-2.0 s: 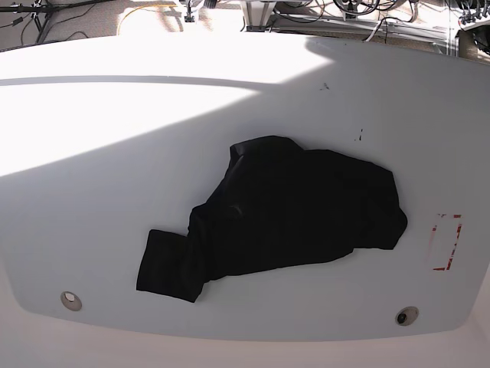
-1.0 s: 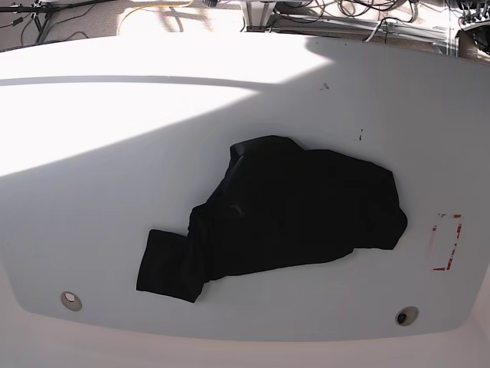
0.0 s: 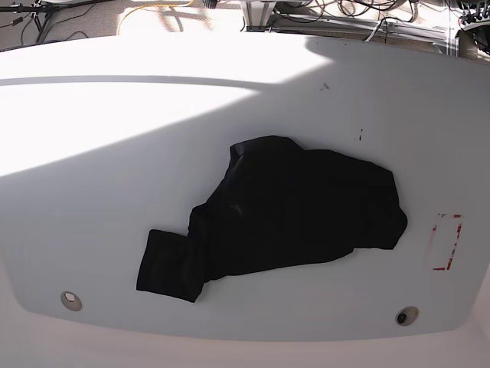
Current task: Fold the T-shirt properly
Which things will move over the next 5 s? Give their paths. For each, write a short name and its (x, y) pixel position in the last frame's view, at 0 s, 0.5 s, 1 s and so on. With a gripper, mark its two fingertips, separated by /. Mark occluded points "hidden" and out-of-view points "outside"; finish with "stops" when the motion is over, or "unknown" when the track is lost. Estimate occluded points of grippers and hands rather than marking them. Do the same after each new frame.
robot's left gripper: outside outside outside outside outside outside outside (417, 19)/(416, 18) (419, 63)/(419, 63) (422, 82)/(421, 82) (424, 111)/(423, 110)
robot's right gripper: outside outside outside outside outside outside outside outside (151, 36)/(149, 36) (154, 55)/(153, 55) (153, 80)/(152, 80)

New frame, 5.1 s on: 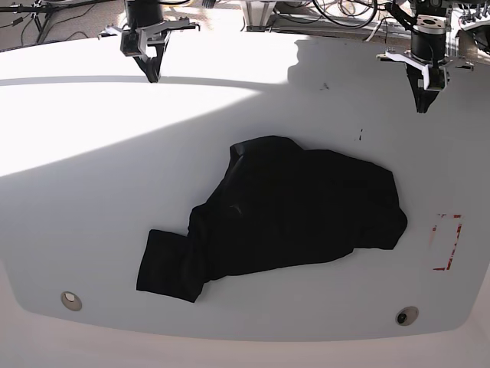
robot's left gripper: (424, 114)/(423, 114) (434, 111)/(413, 109) (438, 138)/(408, 136) (440, 154)/(405, 153) (439, 161)/(391, 158) (440, 169)/(404, 169) (437, 161)/(401, 160) (437, 161)/(399, 160) (436, 159)/(399, 158) (436, 157)/(399, 156) (434, 157)/(396, 155)
robot's right gripper: (154, 81)/(153, 81) (165, 70)/(149, 70) (194, 101)/(158, 105) (208, 143)/(169, 147) (193, 160)/(157, 156) (208, 190)/(174, 190) (217, 180)/(183, 181) (217, 173)/(184, 174) (209, 190)/(177, 185) (233, 188)/(202, 184) (226, 192)/(194, 192)

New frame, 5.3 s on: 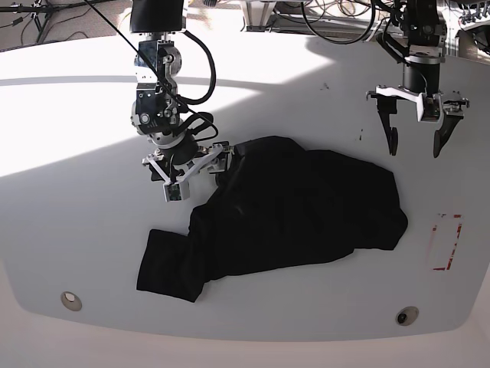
black T-shirt: (280, 214) (285, 214) (285, 214) (286, 214) (286, 214) (286, 214) (286, 214) (286, 214) (288, 216) (291, 218) (294, 219)
robot's left gripper: (435, 158)/(398, 156) (436, 162)/(398, 160) (437, 162)/(399, 160) (439, 160)/(400, 158) (438, 186)/(402, 187) (435, 211)/(398, 215) (432, 215)/(395, 219) (438, 207)/(402, 209) stops
robot's right gripper: (223, 188)/(191, 190) (240, 185)/(229, 184) (237, 180)/(237, 180) (234, 187)/(229, 187) (217, 179)/(216, 179) (206, 172)/(205, 172) (208, 177)/(207, 177) (238, 190)/(211, 189) (249, 201)/(223, 199) (257, 204)/(236, 199) (263, 201)/(244, 196)

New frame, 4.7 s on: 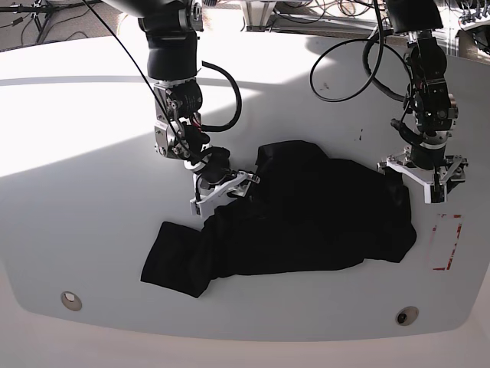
black T-shirt: (292, 219) (296, 219) (299, 219) (296, 216) (286, 210) (267, 192) (272, 191) (256, 191) (234, 198) (213, 199) (211, 196)
robot's left gripper: (438, 207)/(402, 209) (439, 206)/(403, 209) (439, 207)/(403, 209) (441, 206)/(405, 210) (445, 205)/(409, 210) (439, 210)/(404, 214) (411, 211)/(378, 212) (405, 218)/(372, 219) (398, 242)/(365, 242) (387, 263)/(354, 265) (390, 247)/(356, 247)
robot's right gripper: (260, 202)/(241, 195) (267, 201)/(247, 195) (279, 196)/(259, 193) (265, 192)/(263, 192) (245, 196)/(243, 196) (236, 180)/(234, 180) (265, 187)/(263, 188) (225, 185)/(223, 185) (189, 211)/(187, 211) (171, 201)/(169, 201) (171, 202)/(143, 209)

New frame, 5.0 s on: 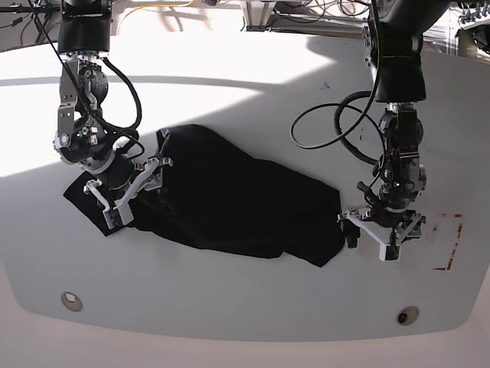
black T-shirt: (211, 196) (211, 196) (211, 196) (211, 196) (211, 196) (211, 196) (211, 196) (212, 197) (214, 199) (216, 201) (223, 230)
robot's left gripper: (390, 247)/(356, 247) (394, 227)/(360, 226) (397, 238)/(363, 237) (395, 258)/(360, 254) (396, 258)/(361, 254) (396, 251)/(361, 247) (395, 251)/(360, 247) (397, 251)/(362, 247) (398, 247)/(364, 242) (364, 235)/(331, 224) (345, 218)/(314, 203)
robot's right gripper: (171, 202)/(143, 209) (164, 200)/(138, 206) (165, 201)/(139, 207) (143, 215)/(113, 218) (137, 208)/(107, 209) (143, 184)/(113, 185) (142, 186)/(113, 186) (161, 187)/(132, 188) (148, 195)/(147, 195) (149, 227)/(147, 228) (191, 314)/(189, 316)

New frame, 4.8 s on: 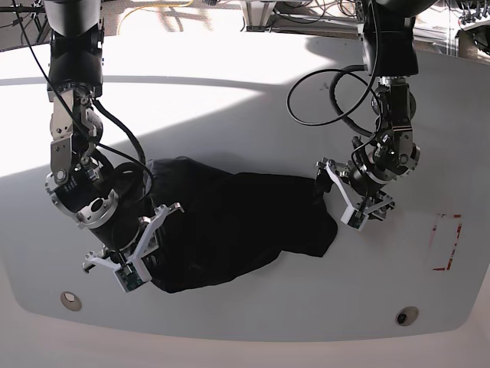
black T-shirt: (215, 216) (234, 251) (254, 274) (264, 295) (253, 315) (265, 308) (298, 282) (284, 255) (270, 225) (258, 216) (256, 211)
robot's left gripper: (347, 224)/(316, 209) (345, 214)/(314, 199) (345, 210)/(314, 194) (344, 208)/(313, 192) (359, 216)/(327, 203) (355, 218)/(323, 205) (351, 222)/(319, 212) (359, 221)/(328, 210) (358, 221)/(326, 210) (356, 212)/(325, 202) (379, 206)/(350, 204)
robot's right gripper: (168, 279)/(166, 280) (225, 352)/(224, 355) outside outside outside outside outside outside (211, 320)/(209, 322) (149, 271)/(147, 272) (151, 241)/(142, 246)

